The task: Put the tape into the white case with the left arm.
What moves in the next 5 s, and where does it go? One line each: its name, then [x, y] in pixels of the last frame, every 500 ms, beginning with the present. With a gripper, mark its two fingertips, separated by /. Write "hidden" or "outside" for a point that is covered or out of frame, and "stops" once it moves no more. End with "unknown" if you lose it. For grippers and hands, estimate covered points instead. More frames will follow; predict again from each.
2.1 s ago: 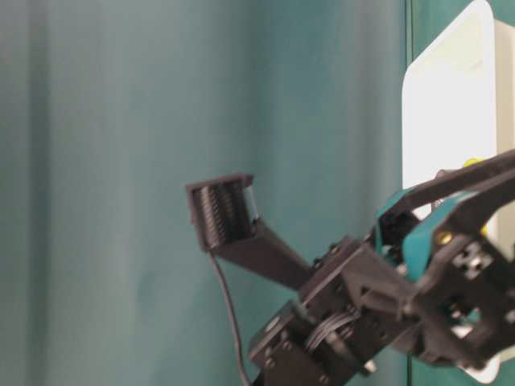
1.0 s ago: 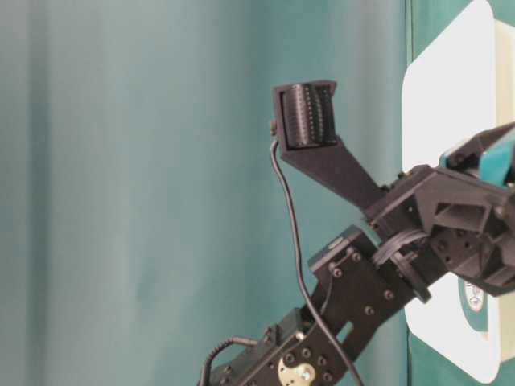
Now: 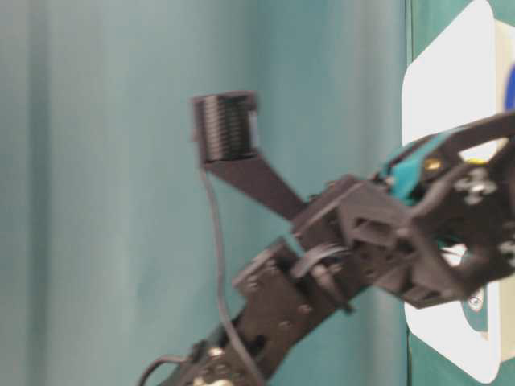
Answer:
blue tape roll: [513, 95] [483, 117] [446, 103] [439, 99] [447, 104] [474, 106] stops
robot's left gripper: outside [474, 111]/[491, 109] [430, 93]/[445, 91] [441, 93]/[455, 89] [447, 98]/[461, 94] [423, 92]/[477, 79] [398, 135]/[450, 134] [390, 219]/[446, 242] [391, 289]/[445, 319] [389, 284]/[446, 319] [378, 265]/[442, 323]

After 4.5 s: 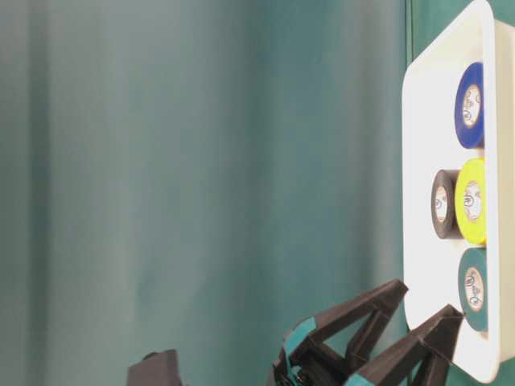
robot's left gripper: [389, 285]/[446, 319] [378, 265]/[442, 322] [362, 244]/[420, 295] [487, 91]/outside outside outside outside outside outside outside [503, 33]/outside

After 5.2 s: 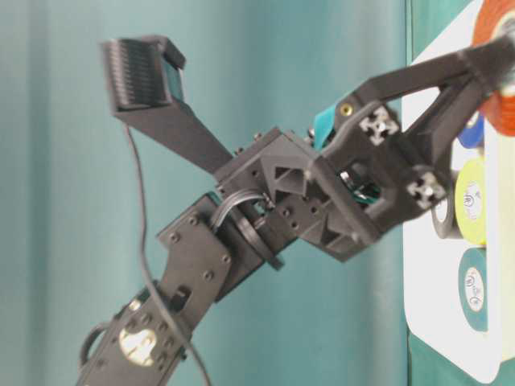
red tape roll: [504, 64] [476, 135] [419, 131] [414, 141] [424, 137] [436, 132] [443, 129] stops
robot's left gripper: [473, 54]/[490, 47] [436, 136]/[449, 133] [382, 131]/[394, 128] [382, 144]/[393, 140] [375, 146]/[400, 135] [375, 155]/[412, 142] [360, 196]/[397, 188] [360, 250]/[397, 253] [376, 295]/[424, 322] [370, 350]/outside [379, 360]/outside

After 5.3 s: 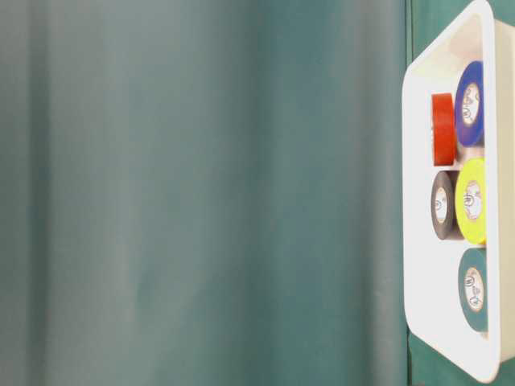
white tape roll: hidden hidden hidden hidden hidden hidden hidden hidden hidden [462, 282] [433, 279]
robot's left gripper: outside outside outside outside outside outside outside outside [508, 268]/outside [403, 258]/[417, 263] [379, 268]/[391, 269]

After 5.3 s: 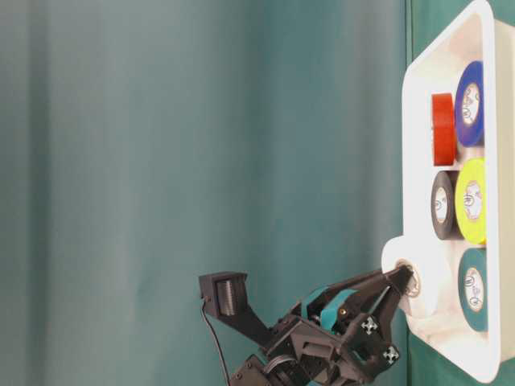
white tape roll: [416, 277] [435, 279] [445, 277] stops
robot's left gripper: [386, 270]/[398, 271] [373, 269]/[411, 271] [357, 282]/[400, 290] [378, 298]/[434, 335] [443, 351]/outside [442, 371]/outside outside outside outside outside outside

